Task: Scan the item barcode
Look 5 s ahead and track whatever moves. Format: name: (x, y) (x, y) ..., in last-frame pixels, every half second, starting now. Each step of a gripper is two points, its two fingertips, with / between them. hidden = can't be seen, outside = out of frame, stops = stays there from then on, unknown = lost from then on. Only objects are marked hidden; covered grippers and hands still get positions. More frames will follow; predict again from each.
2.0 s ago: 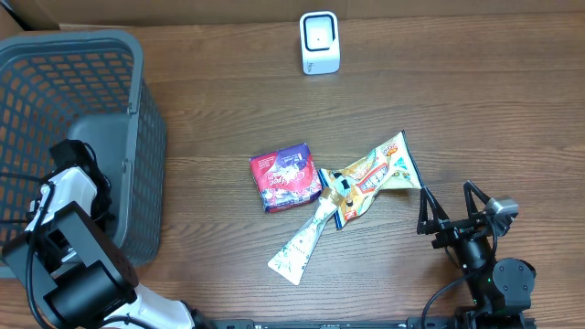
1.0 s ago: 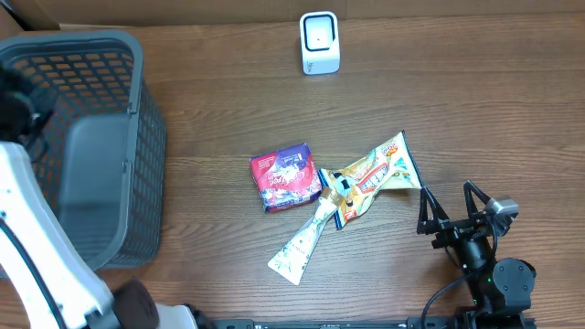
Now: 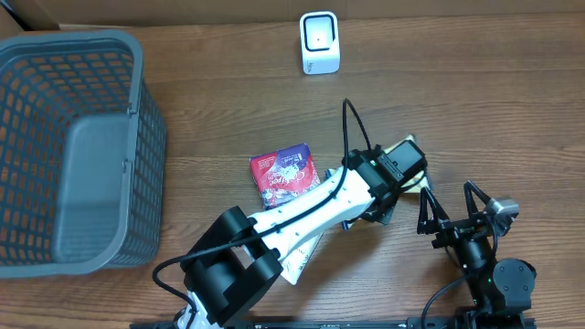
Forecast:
yellow snack bag with white back: (379, 181) (391, 181) (393, 181) (393, 181) (393, 181) (384, 185) stops
robot's left gripper: (368, 206)/(369, 206) (365, 192)/(395, 203) (316, 84)/(364, 90) (247, 75)/(303, 78) (222, 84)/(278, 81) (212, 96)/(268, 94) (210, 98)/(266, 95) (209, 100)/(265, 96) stops
robot's right gripper: (424, 188)/(466, 182) (419, 203)/(459, 199) (429, 219)/(461, 202) (434, 199)/(447, 191) (419, 163)/(419, 163) (370, 177)/(370, 177) (362, 162)/(362, 162) (370, 202)/(370, 202) (370, 185)/(370, 185) (375, 189)/(375, 189) (374, 187)/(375, 188)

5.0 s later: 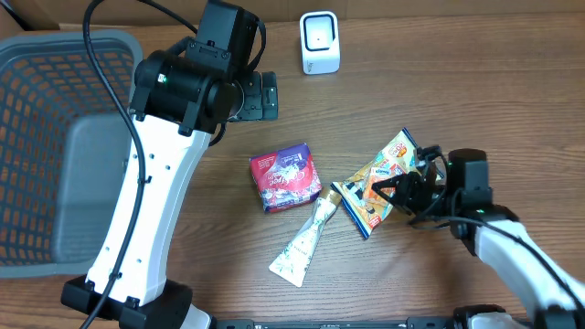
robot's left gripper: (209, 103)/(265, 98) (209, 102)/(265, 96) (211, 97)/(266, 91) stops
robot's right gripper: (374, 187)/(375, 188) (377, 186)/(410, 176) (399, 68)/(451, 42) (377, 125)/(406, 88) (395, 176)/(406, 133) (388, 199)/(395, 158) (386, 201)/(392, 161) (377, 209)/(385, 170) (373, 212)/(385, 175) (374, 201)/(383, 176) (371, 188)/(379, 168)

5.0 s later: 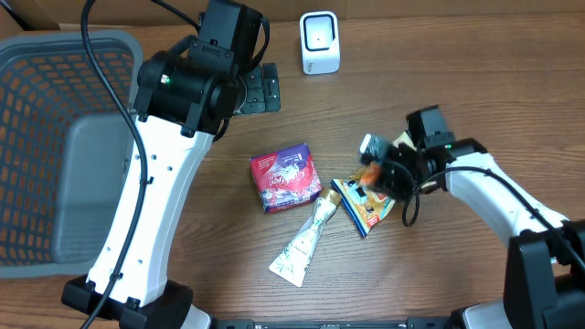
small orange packet: (373, 175) (368, 120) (368, 89) (368, 86) (369, 78) (366, 60) (355, 40) (338, 25) (326, 14) (316, 11) (306, 19)
robot's right gripper: (371, 188)/(379, 168) (360, 123)/(370, 104) (356, 104)/(356, 81) (359, 112)/(355, 88) (358, 101)/(355, 75) (354, 90)/(355, 74) (335, 37)/(342, 37) (326, 22)/(324, 34) (329, 8)/(322, 21) outside/(307, 13) (302, 13)/(298, 25)

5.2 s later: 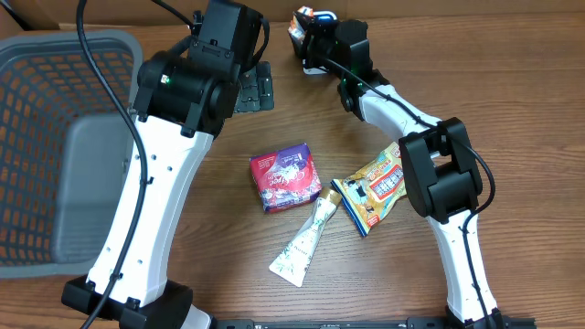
small orange packet: (302, 24) (356, 26) hidden hidden hidden hidden hidden hidden hidden hidden hidden
yellow snack bag with white back: (387, 182) (387, 182) (387, 182) (387, 182) (387, 182) (387, 182) (387, 182) (385, 182) (388, 180) (436, 176) (484, 172)
robot's right gripper: (297, 15)/(293, 27) (360, 29)/(364, 40) (568, 108)/(577, 120) outside (578, 128)/outside (423, 115)/(458, 141) (427, 142)/(457, 160) (404, 159)/(424, 174) (396, 181)/(396, 181) (422, 167)/(422, 167) (498, 166)/(498, 166)

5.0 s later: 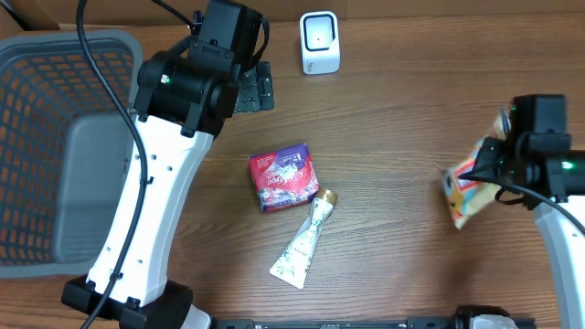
yellow snack bag with white back: (484, 172) (454, 175) (417, 183) (393, 189) (392, 190) (391, 190) stops
robot's left gripper: (198, 92)/(255, 86) (198, 92)/(255, 86) (198, 92)/(255, 86) (198, 92)/(255, 86) (199, 88)/(256, 82) (193, 91)/(251, 85) (190, 101)/(247, 96) (190, 103)/(247, 95) (212, 103)/(239, 99) (203, 107)/(259, 99) (262, 117)/(270, 116)
robot's right gripper: (498, 166)/(498, 166) (475, 157)/(475, 157) (383, 180)/(395, 178) (341, 217)/(383, 206) (372, 168)/(373, 169) (395, 188)/(395, 188) (382, 191)/(382, 191) (380, 192)/(392, 202) (415, 161)/(441, 173) (432, 184)/(453, 205) (420, 182)/(430, 203)

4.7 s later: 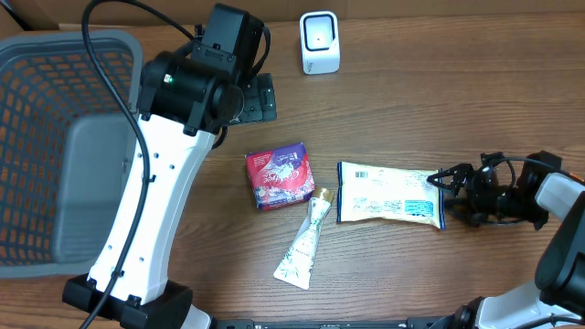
yellow snack bag with white back: (390, 194) (388, 194) (388, 194) (384, 191) (380, 190) (379, 191) (379, 193) (389, 180) (397, 173) (399, 173) (396, 145)
robot's left gripper: (204, 109)/(260, 101) (290, 138)/(291, 138) (363, 173)/(363, 173) (360, 205)/(360, 205) (362, 204)/(362, 204) (364, 204)/(364, 204) (330, 154)/(345, 150) (267, 73)/(321, 71) (141, 55)/(200, 36) (79, 94)/(143, 63) (75, 96)/(138, 63)
robot's right gripper: (427, 182)/(441, 204) (420, 182)/(429, 203) (419, 182)/(428, 203) (417, 179)/(426, 202) (393, 187)/(401, 197) (396, 194)/(396, 194) (399, 195)/(399, 195) (413, 171)/(413, 172) (422, 176)/(423, 176) (423, 176)/(423, 176) (427, 157)/(427, 156)

